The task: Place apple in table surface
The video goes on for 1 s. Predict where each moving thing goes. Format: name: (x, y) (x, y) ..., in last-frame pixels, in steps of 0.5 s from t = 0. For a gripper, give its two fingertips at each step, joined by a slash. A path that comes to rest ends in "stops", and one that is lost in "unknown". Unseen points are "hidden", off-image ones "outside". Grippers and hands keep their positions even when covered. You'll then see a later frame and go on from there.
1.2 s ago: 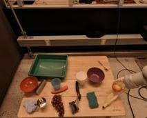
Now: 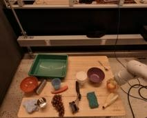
red-yellow apple: (111, 86) (110, 84) (108, 83)
robot's right gripper: (111, 85)/(106, 81) (112, 87)/(103, 78) (112, 86)/(103, 77)

